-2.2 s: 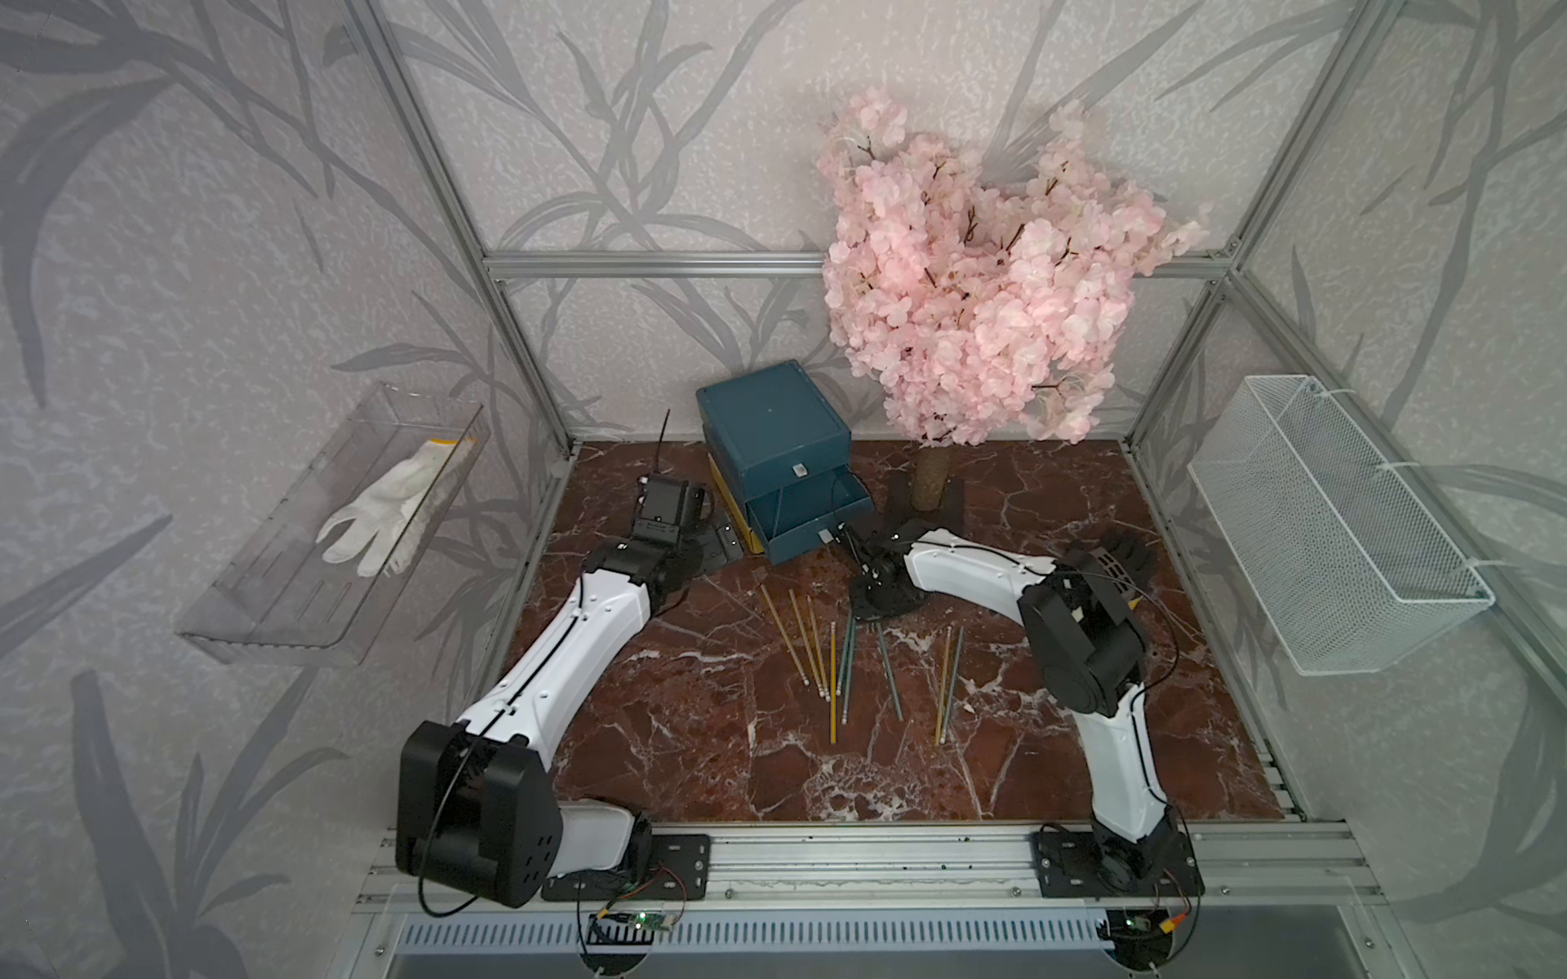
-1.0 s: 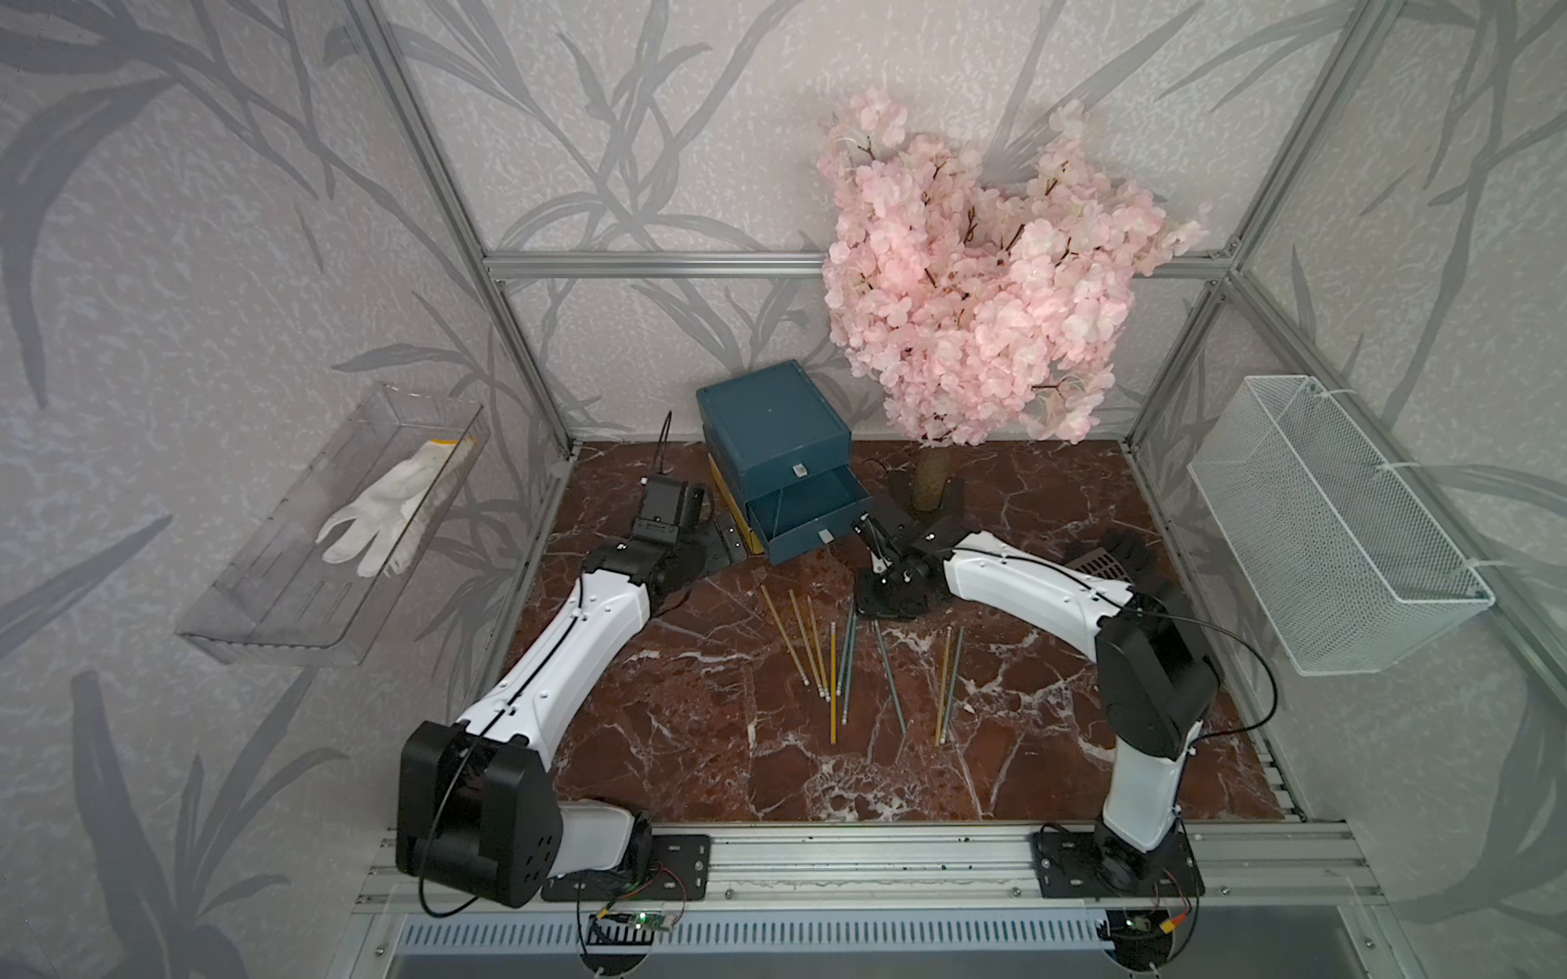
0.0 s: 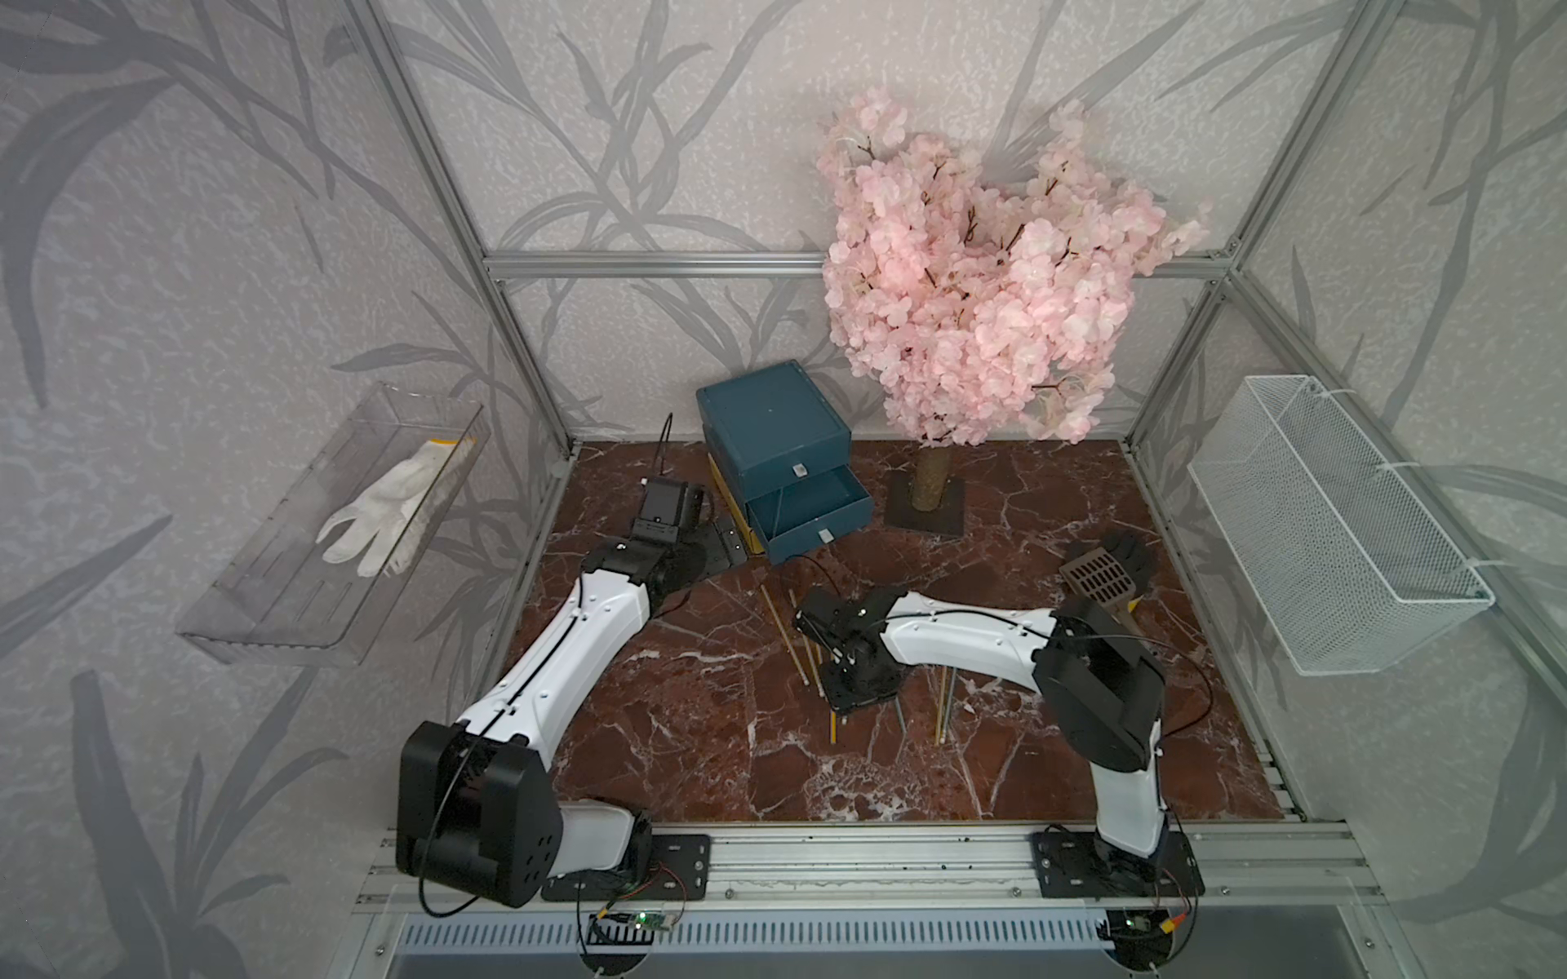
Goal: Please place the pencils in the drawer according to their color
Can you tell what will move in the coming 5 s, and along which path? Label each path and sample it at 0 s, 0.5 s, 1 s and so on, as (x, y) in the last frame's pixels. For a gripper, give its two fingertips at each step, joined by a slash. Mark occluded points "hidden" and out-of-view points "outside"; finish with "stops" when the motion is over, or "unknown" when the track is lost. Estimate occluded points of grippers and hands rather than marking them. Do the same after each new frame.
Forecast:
teal pencil: (847, 668) (847, 668) (847, 668) (847, 658) (886, 627) (843, 563) (819, 531) (810, 513) stops
robot's right gripper: (839, 708)/(865, 700) (850, 711)/(870, 703) (863, 708)/(872, 705) (874, 709)/(879, 707) (896, 678)/(900, 678) (840, 595)/(844, 596) (806, 555)/(809, 557) (791, 536)/(794, 539) (782, 513)/(794, 528) (794, 524)/(809, 540) (870, 591)/(894, 598)

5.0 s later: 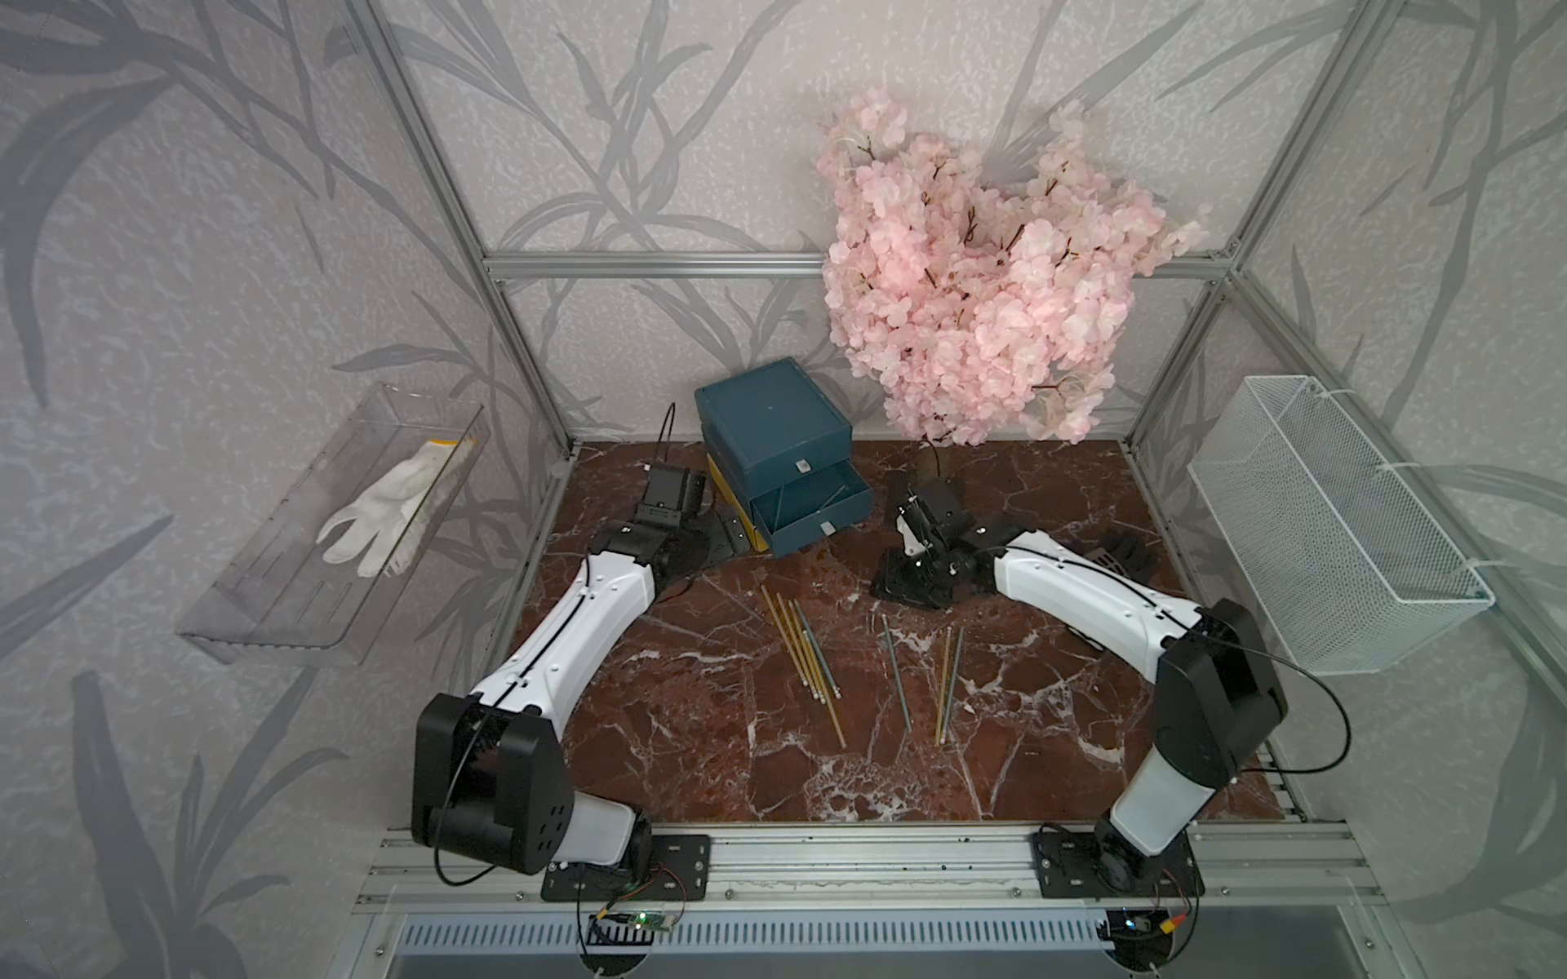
teal pencil: (891, 673) (891, 673) (891, 673) (892, 673) (890, 667) (871, 639) (848, 590) (825, 535) (805, 502) stops
robot's right gripper: (870, 591)/(894, 597) (894, 671)/(920, 665) (892, 693)/(913, 685) (892, 694)/(902, 690) (893, 696)/(897, 695) (878, 672)/(881, 672) (824, 571)/(827, 573) (812, 528)/(814, 531) (796, 504)/(798, 507) (791, 489)/(801, 504) (815, 517)/(829, 530)

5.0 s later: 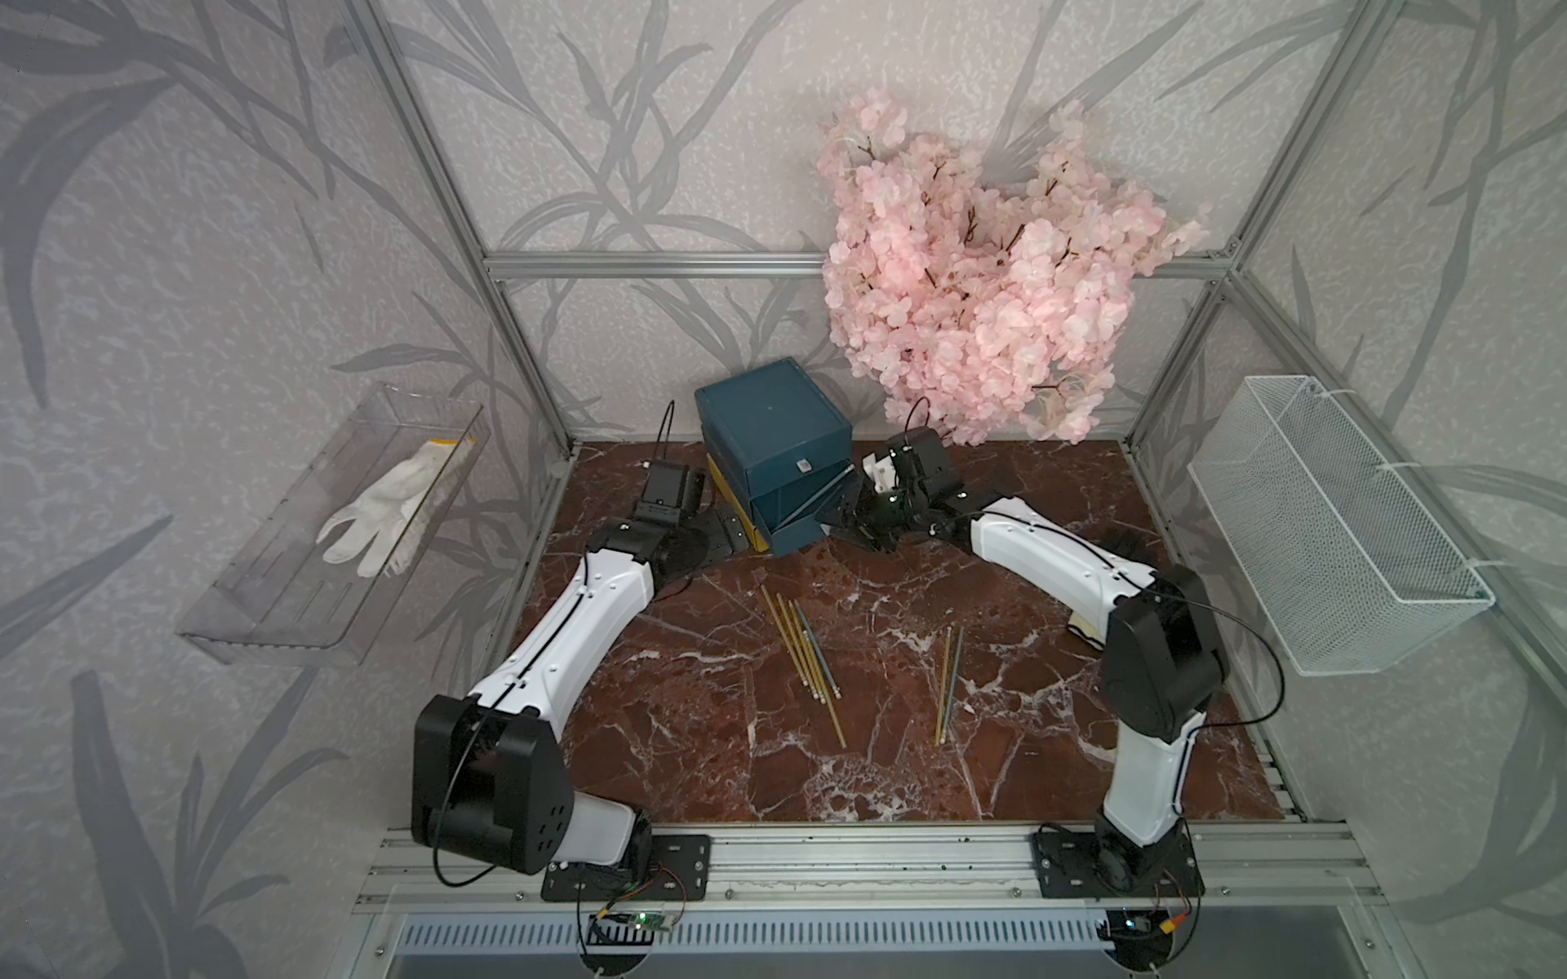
teal pencil: (952, 680) (952, 680) (952, 680) (952, 680) (952, 680) (952, 683) (954, 686) (955, 688) (944, 673) (889, 597) (828, 524)
robot's right gripper: (815, 516)/(829, 530) (922, 644)/(944, 651) (956, 686)/(979, 690) (947, 680)/(965, 684) (943, 681)/(957, 683) (949, 690)/(962, 693) (951, 692)/(961, 694) (957, 697)/(961, 698) (948, 678)/(952, 679) (886, 601)/(889, 603) (820, 521)/(822, 524)

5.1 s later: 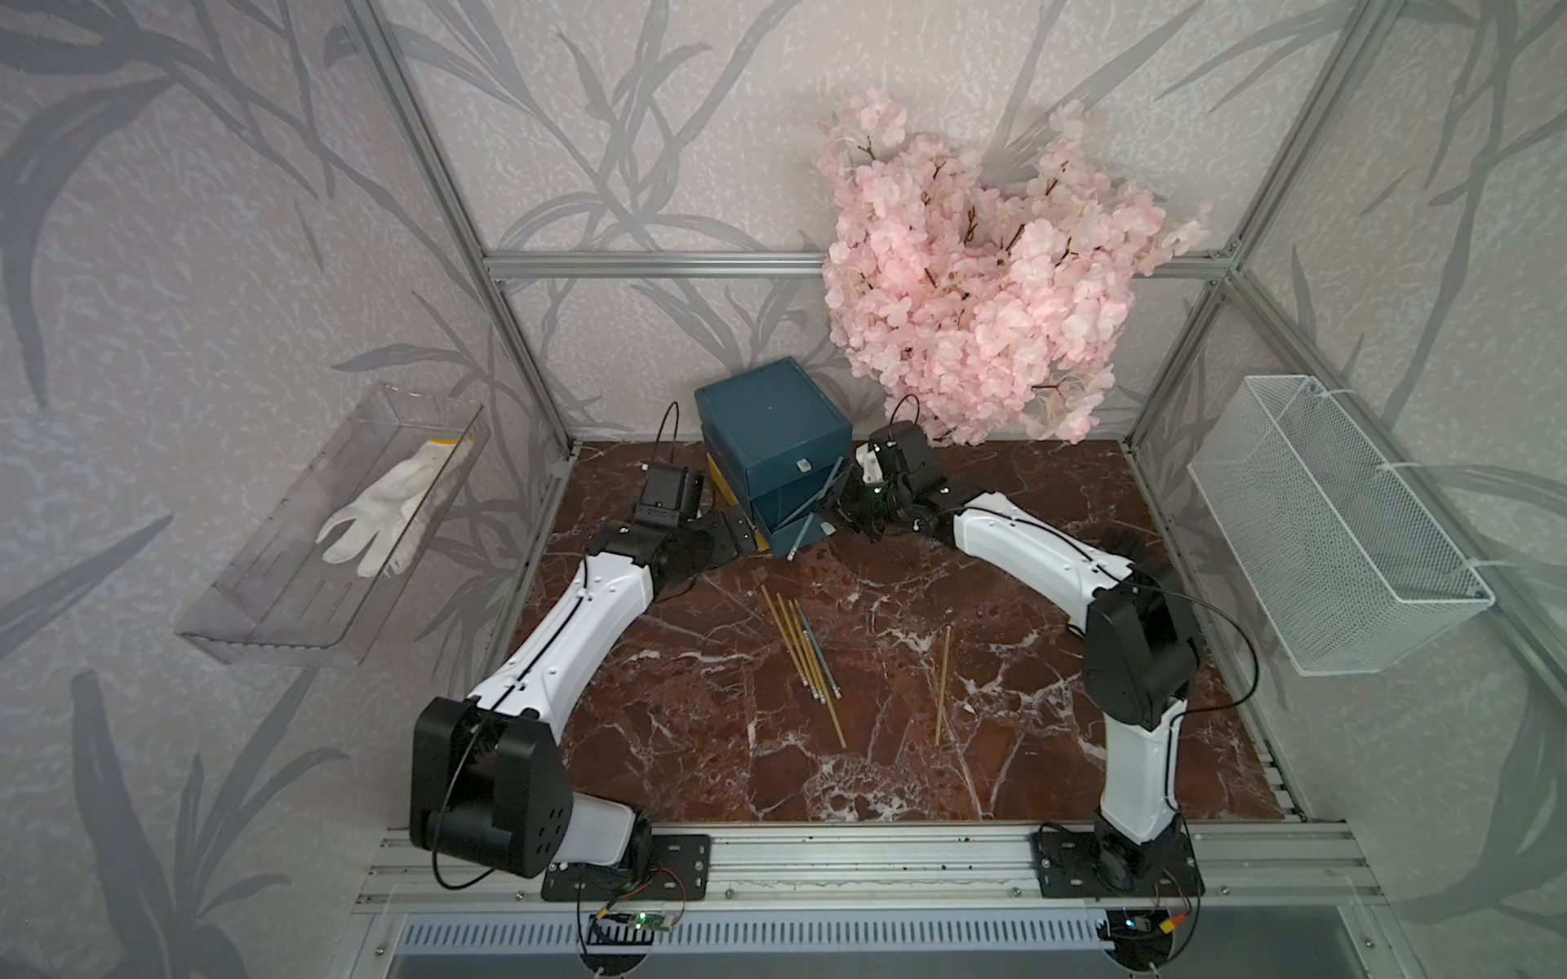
robot's right gripper: (814, 509)/(816, 511) (809, 483)/(811, 485) (800, 476)/(815, 493) (810, 487)/(827, 502) (837, 509)/(857, 528) (840, 521)/(850, 541) (830, 515)/(838, 532) (825, 521)/(826, 522) (837, 545)/(842, 556) (848, 495)/(868, 515) (843, 515)/(872, 527)

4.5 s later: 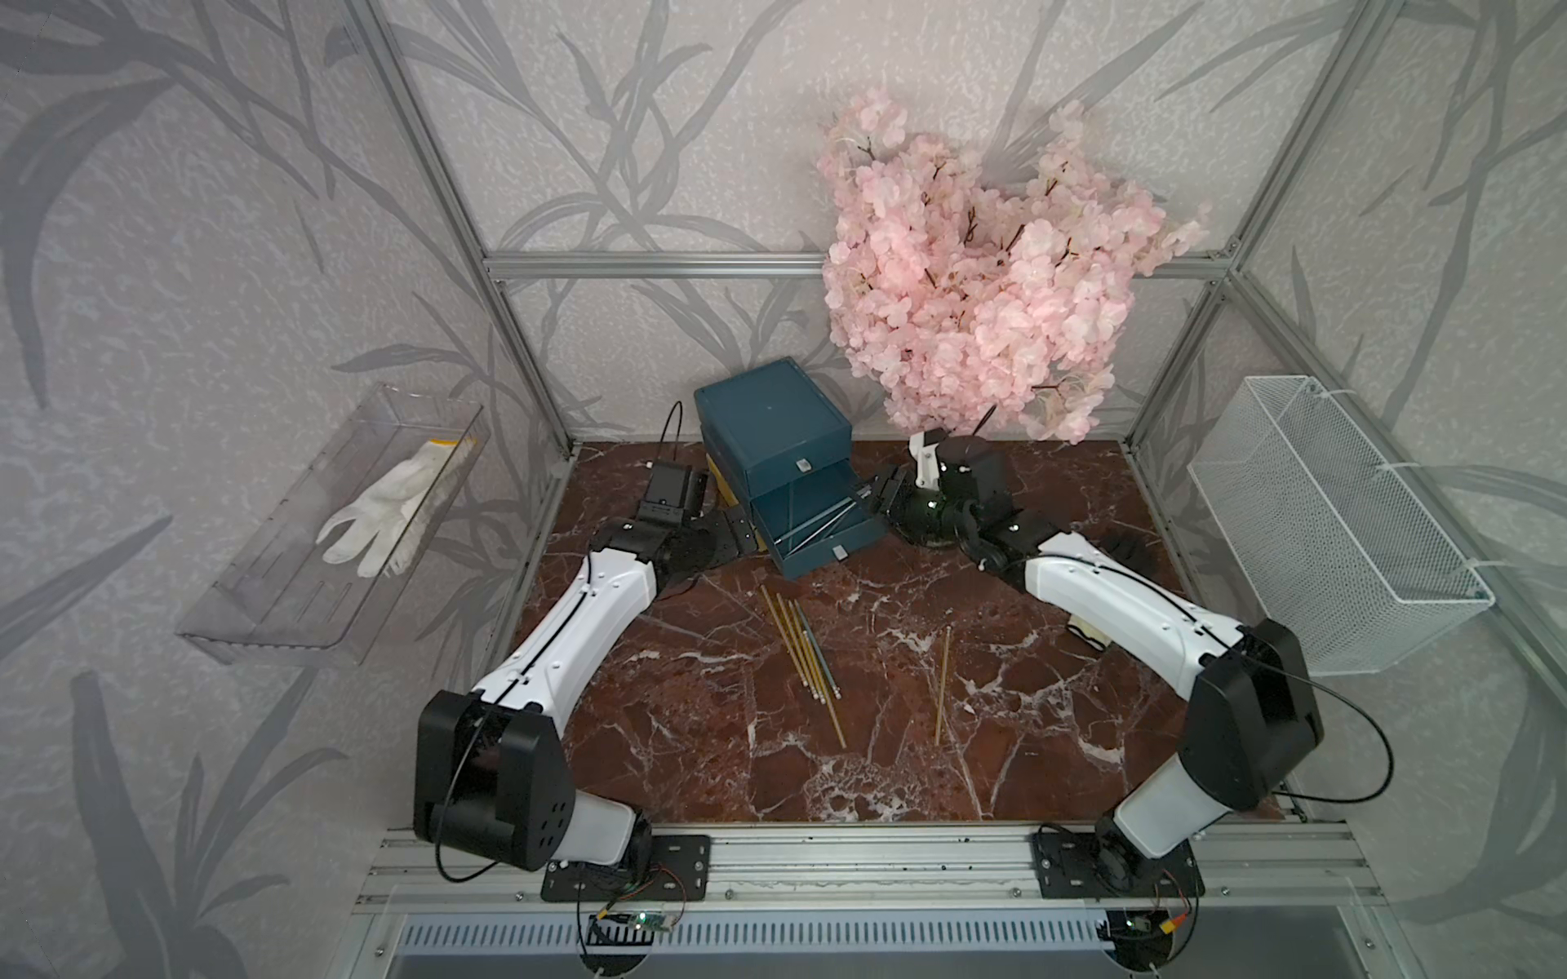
robot's right gripper: (847, 488)/(868, 508) (843, 516)/(872, 528) (845, 510)/(874, 521) (838, 489)/(868, 498) (829, 497)/(859, 504) (806, 499)/(836, 504) (821, 490)/(852, 494) (807, 481)/(837, 485) (809, 487)/(840, 492) (805, 483)/(836, 489) (792, 490)/(821, 495)

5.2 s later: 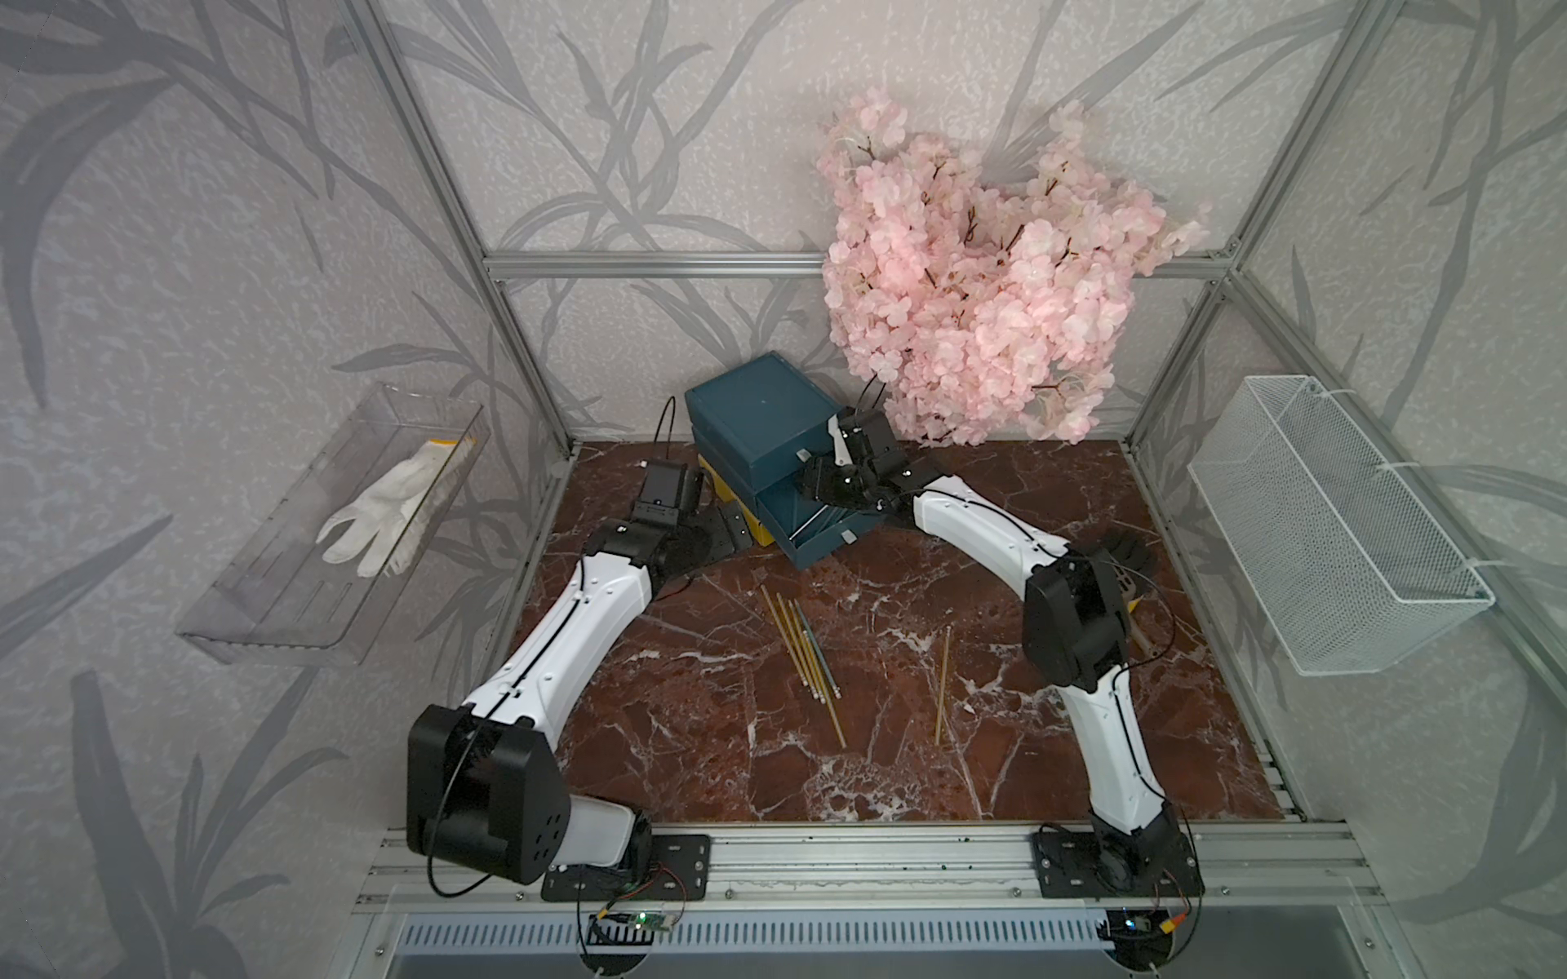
robot's right gripper: (794, 480)/(822, 486) (812, 452)/(841, 457) (822, 478)/(851, 484) (830, 452)/(858, 459) (834, 481)/(860, 491) (802, 466)/(824, 476) (818, 474)/(840, 483) (839, 578)/(864, 580) (844, 677)/(868, 668) (832, 692)/(852, 680) (829, 691)/(847, 680)

